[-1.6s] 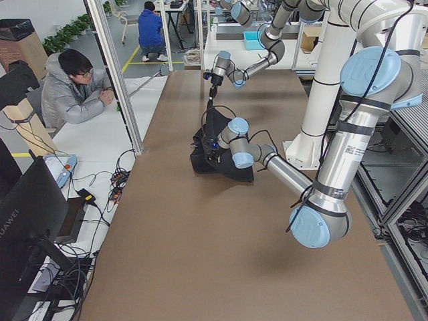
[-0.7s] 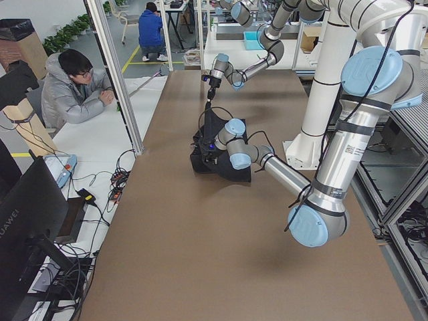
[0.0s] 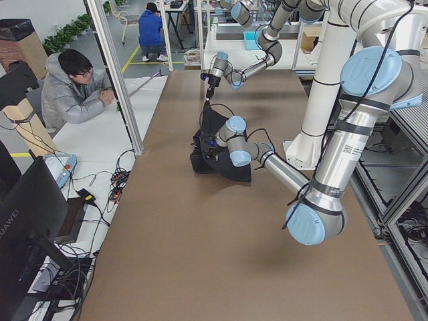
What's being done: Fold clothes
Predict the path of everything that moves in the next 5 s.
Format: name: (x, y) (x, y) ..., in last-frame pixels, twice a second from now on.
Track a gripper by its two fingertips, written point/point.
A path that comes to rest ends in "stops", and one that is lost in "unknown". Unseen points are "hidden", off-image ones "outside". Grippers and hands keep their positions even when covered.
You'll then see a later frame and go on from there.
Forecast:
black garment: (220, 147) (220, 149) (220, 151) (220, 152) (220, 152) (220, 152) (220, 152) (221, 153) (223, 153) (226, 154) (229, 154)
right gripper: (207, 101)/(208, 102) (213, 103)/(216, 104) (220, 105)/(223, 106) (227, 108)/(231, 108) (232, 112)/(236, 113) (238, 117)/(241, 117) (241, 121)/(244, 121) (244, 121)/(246, 121) (251, 121)/(253, 121) (258, 122)/(260, 122) (265, 122)/(267, 122)

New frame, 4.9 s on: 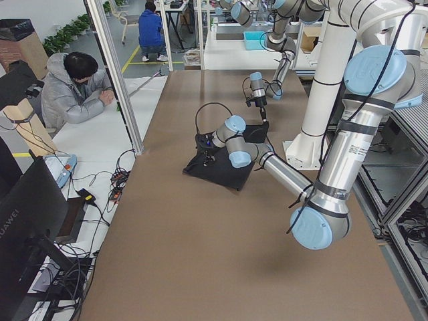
black garment: (228, 154) (233, 153) (238, 152) (241, 152) (241, 152) (241, 152) (241, 152) (241, 151) (241, 151) (240, 150) (237, 148)
left gripper: (205, 165)/(215, 160) (207, 165)/(216, 160) (208, 166)/(218, 160) (218, 170)/(227, 165) (236, 180)/(244, 176) (238, 186)/(247, 186) (239, 191)/(248, 192) (239, 188)/(247, 189) (239, 185)/(247, 187) (233, 180)/(241, 182) (218, 171)/(227, 173)
right gripper: (264, 122)/(266, 122) (266, 122)/(268, 122) (268, 123)/(271, 122) (262, 121)/(265, 120) (247, 117)/(250, 116) (243, 117)/(245, 116) (239, 117)/(241, 116) stops

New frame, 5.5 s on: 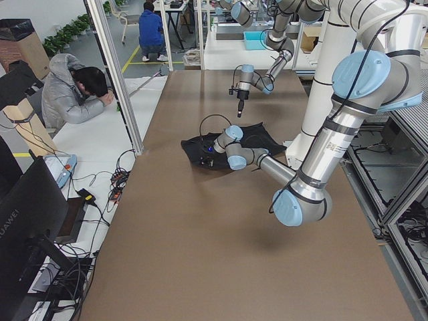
black garment: (232, 146) (226, 147) (223, 148) stops
left gripper: (202, 164)/(211, 166) (188, 157)/(198, 159) (183, 154)/(192, 154) (183, 153)/(192, 150) (183, 152)/(191, 147) (188, 154)/(196, 149) (194, 157)/(201, 151) stops
right gripper: (238, 118)/(240, 117) (237, 117)/(239, 117) (234, 117)/(237, 117) (231, 118)/(234, 117) (228, 118)/(231, 118) (215, 122)/(217, 121) (201, 125)/(203, 125) (198, 127)/(200, 127) (194, 128)/(196, 129) (190, 130)/(192, 131) (188, 131)/(190, 132)

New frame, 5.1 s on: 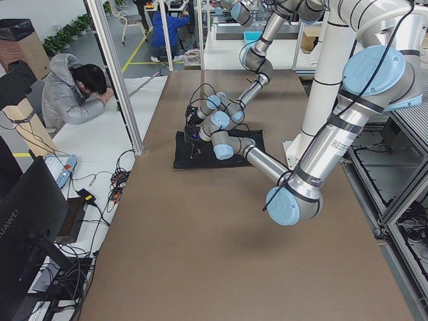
right gripper: (188, 132)/(190, 132) (187, 131)/(189, 132) (185, 129)/(188, 130) (183, 127)/(186, 128) (185, 127)/(187, 128) (188, 128)/(190, 129) (191, 129)/(193, 129) (195, 129)/(197, 130) (198, 128)/(200, 128) (200, 126)/(202, 127) (202, 125)/(205, 126)

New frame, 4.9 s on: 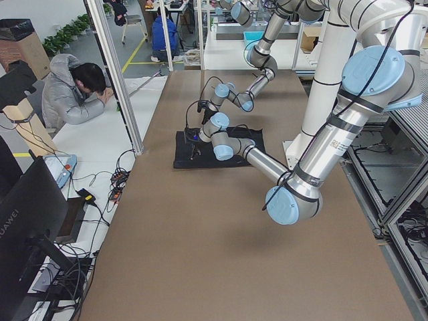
right gripper: (201, 125)/(204, 126) (204, 124)/(206, 125) (207, 123)/(209, 123) (212, 122)/(214, 123) (219, 122)/(221, 122) (223, 124)/(225, 125) (225, 127)/(228, 128) (225, 125)/(228, 126) (224, 122)/(228, 122) (223, 120)/(228, 121) (227, 124)/(231, 125)

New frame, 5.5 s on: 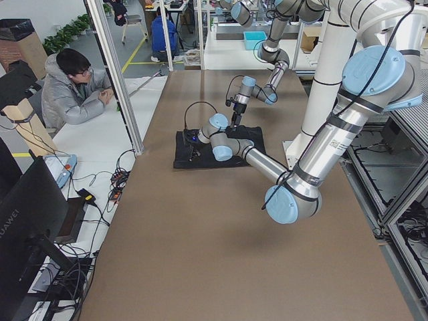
right gripper: (231, 129)/(235, 130) (233, 129)/(236, 130) (234, 128)/(237, 130) (236, 127)/(239, 129) (244, 124)/(247, 125) (249, 126)/(251, 127) (252, 131)/(254, 133) (253, 135)/(256, 136) stops

